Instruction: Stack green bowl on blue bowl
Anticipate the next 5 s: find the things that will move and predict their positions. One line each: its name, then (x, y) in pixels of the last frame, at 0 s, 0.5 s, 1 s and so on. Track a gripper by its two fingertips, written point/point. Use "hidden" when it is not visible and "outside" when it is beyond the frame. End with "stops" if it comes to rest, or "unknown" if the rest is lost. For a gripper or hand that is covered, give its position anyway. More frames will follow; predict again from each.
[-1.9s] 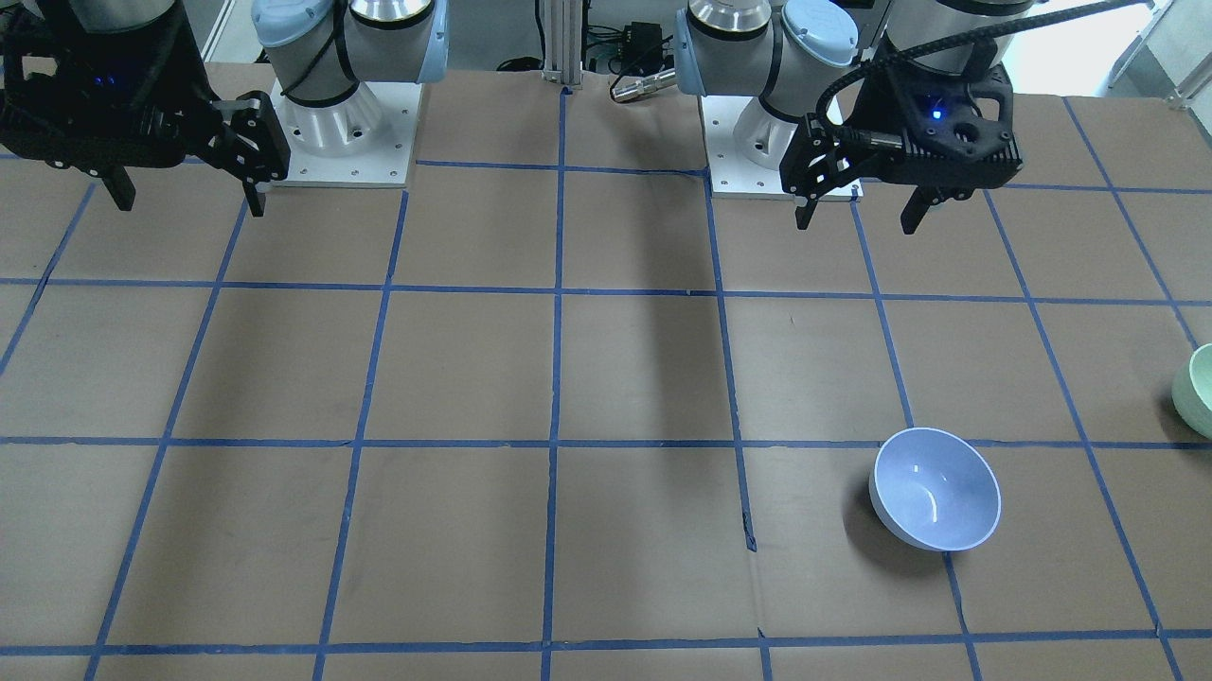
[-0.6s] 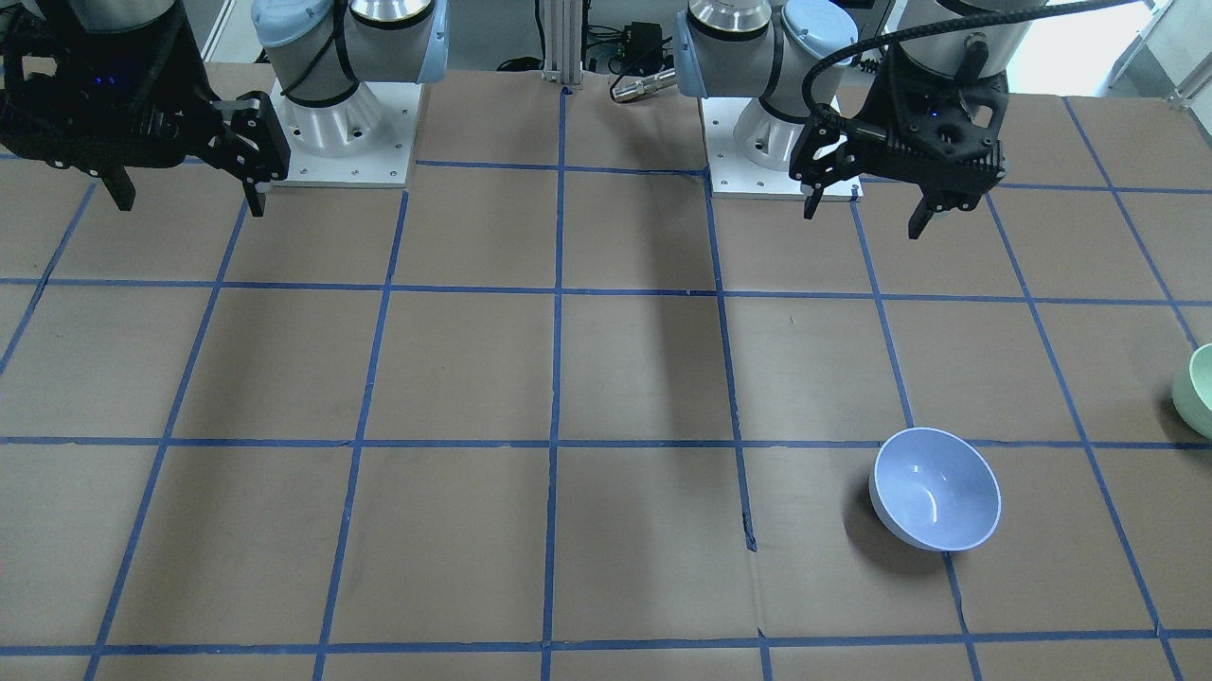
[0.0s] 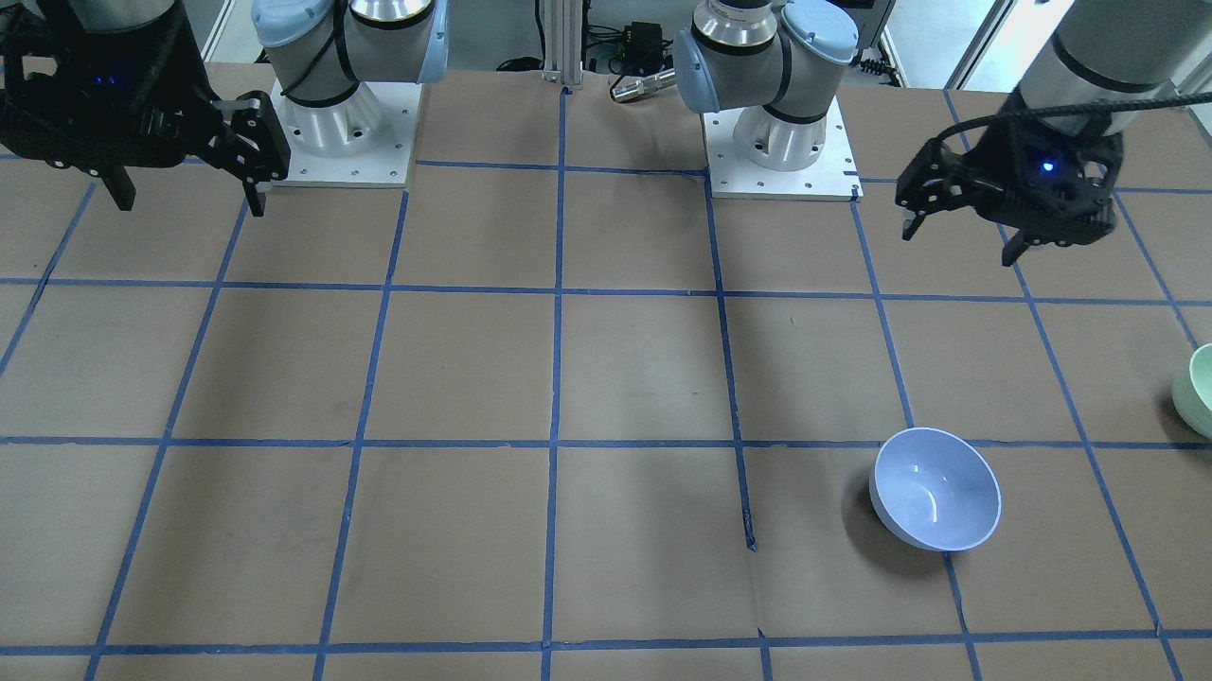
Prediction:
robot's left gripper: (1018, 266)/(930, 239) (1131, 302)/(1052, 259) (1206, 326)/(1140, 276) outside/(1166, 279) outside/(1191, 307) outside/(1195, 325) outside/(1187, 326) (1206, 372)/(1185, 334) (1199, 365)/(1187, 344) (1196, 356)/(1194, 353) (1198, 355)/(1197, 352)

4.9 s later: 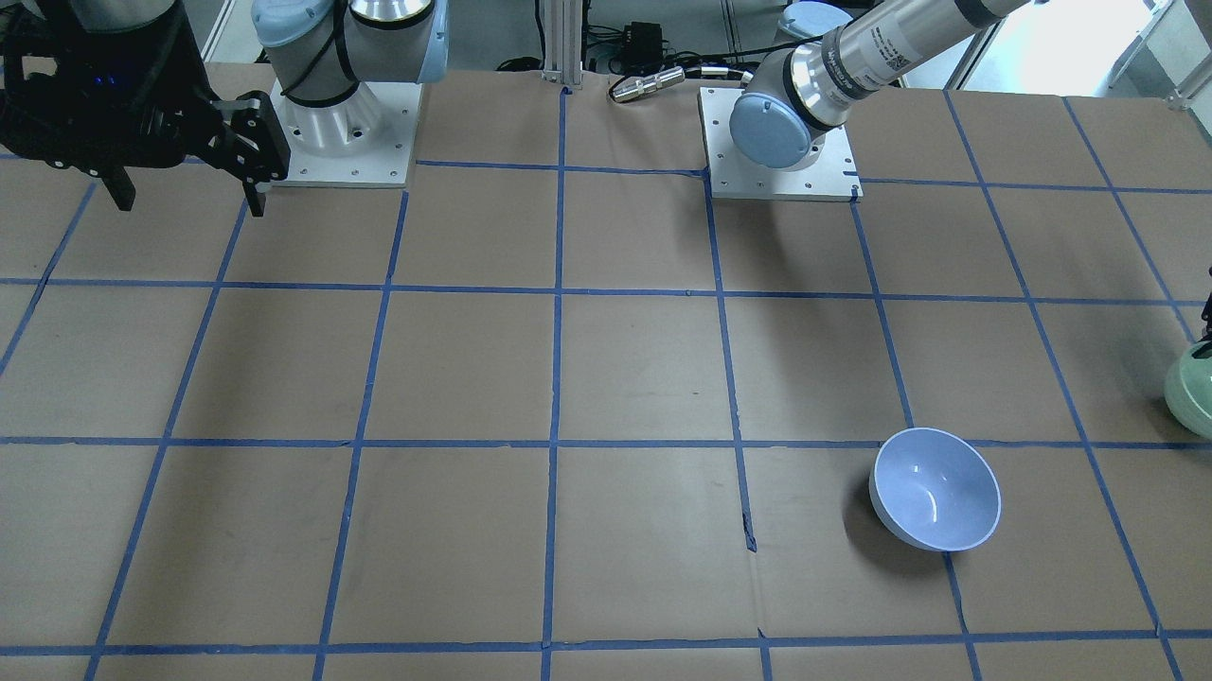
green bowl: (1206, 395) (1207, 397) (1208, 408) (1209, 420) (1198, 434) (1099, 475) (1004, 471) (981, 467) (965, 470) (948, 480) (941, 484)
robot's left gripper: (1198, 355)/(1196, 352) (1198, 355)/(1197, 352) (1208, 353)/(1206, 350) outside (1205, 402)/(1203, 399) (1074, 417)/(1073, 413) (977, 414)/(976, 411) (951, 410)/(950, 407) (951, 414)/(950, 410) (960, 433)/(945, 387) (976, 419)/(943, 354)

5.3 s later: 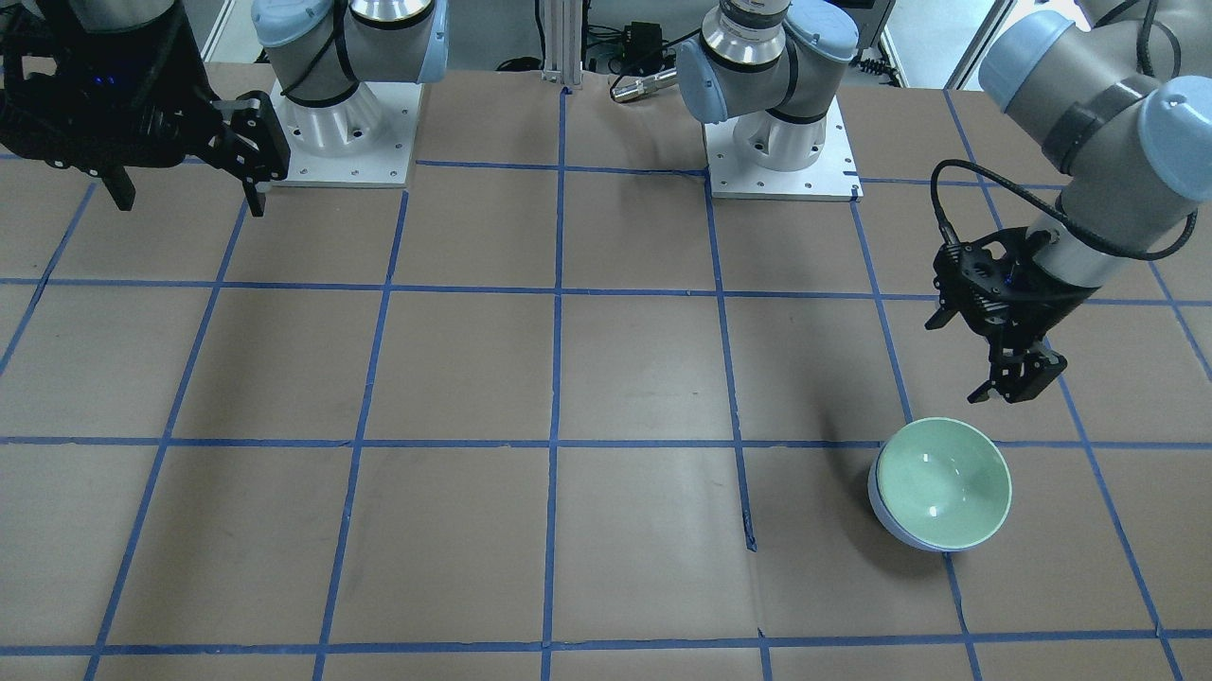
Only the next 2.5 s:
robot's left gripper: (966, 391)/(925, 324) (922, 346)/(862, 279) (894, 318)/(815, 264) (904, 295)/(812, 266) (857, 267)/(764, 254) (864, 237)/(771, 226)

